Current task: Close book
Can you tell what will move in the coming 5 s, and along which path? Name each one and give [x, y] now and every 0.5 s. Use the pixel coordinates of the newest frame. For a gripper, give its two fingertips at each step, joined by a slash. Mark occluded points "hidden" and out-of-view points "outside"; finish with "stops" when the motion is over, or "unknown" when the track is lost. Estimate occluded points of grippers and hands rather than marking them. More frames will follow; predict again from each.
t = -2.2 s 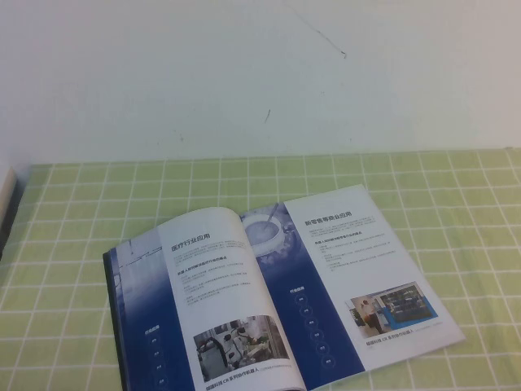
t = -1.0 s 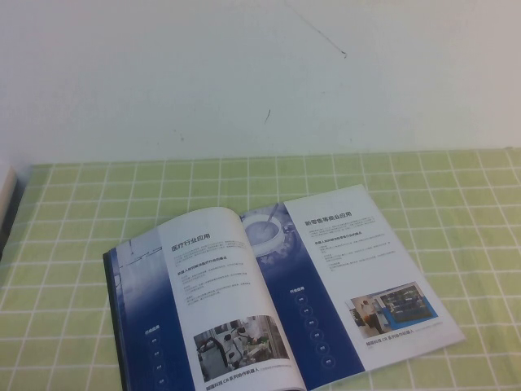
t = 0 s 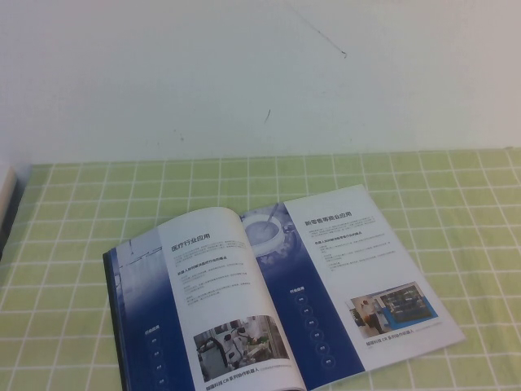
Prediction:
dark blue book: [271, 296] [271, 296] [271, 296] [271, 296] [271, 294] [270, 293] [277, 291] [277, 290] [272, 291] [276, 294] [282, 293]
left gripper: outside outside outside [136, 326]/[131, 339] [137, 320]/[134, 333] [144, 316]/[140, 329] [193, 305]/[188, 317] [220, 290]/[214, 303] [207, 281]/[201, 293] [169, 283]/[164, 298] [181, 286]/[175, 300]
right gripper: outside outside outside [422, 294]/[437, 322] [418, 302]/[429, 327] [415, 306]/[425, 330] [415, 306]/[425, 330] [410, 313]/[422, 333] [395, 308]/[411, 324] [362, 255]/[379, 272] [364, 263]/[379, 278]

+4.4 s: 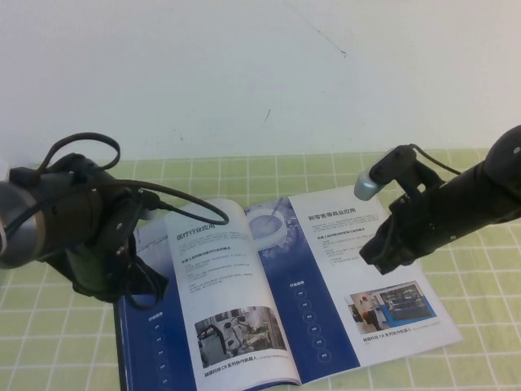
dark blue book: [274, 294] [281, 293] [288, 292] [295, 291] [339, 277] [350, 277] stops
left gripper: [167, 283]/[161, 297] [179, 285]/[173, 299] [190, 288]/[185, 302] [202, 291]/[196, 304] [292, 247]/[288, 260] [274, 246]/[267, 260] [201, 198]/[194, 215] [166, 201]/[164, 245] [141, 269]/[147, 357] [141, 275]/[144, 368] [127, 297]/[129, 375]
right gripper: [361, 253]/[379, 270] [364, 261]/[379, 277] [366, 270]/[379, 283] [368, 278]/[379, 289] [374, 270]/[385, 283] [425, 209]/[433, 236] outside outside outside outside outside

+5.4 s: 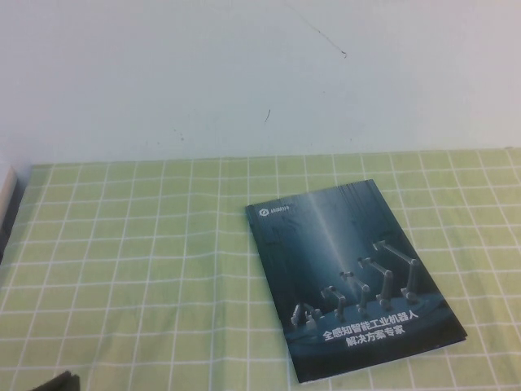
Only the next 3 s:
left gripper: [77, 376]/[75, 389] [7, 380]/[8, 389] outside outside outside outside outside

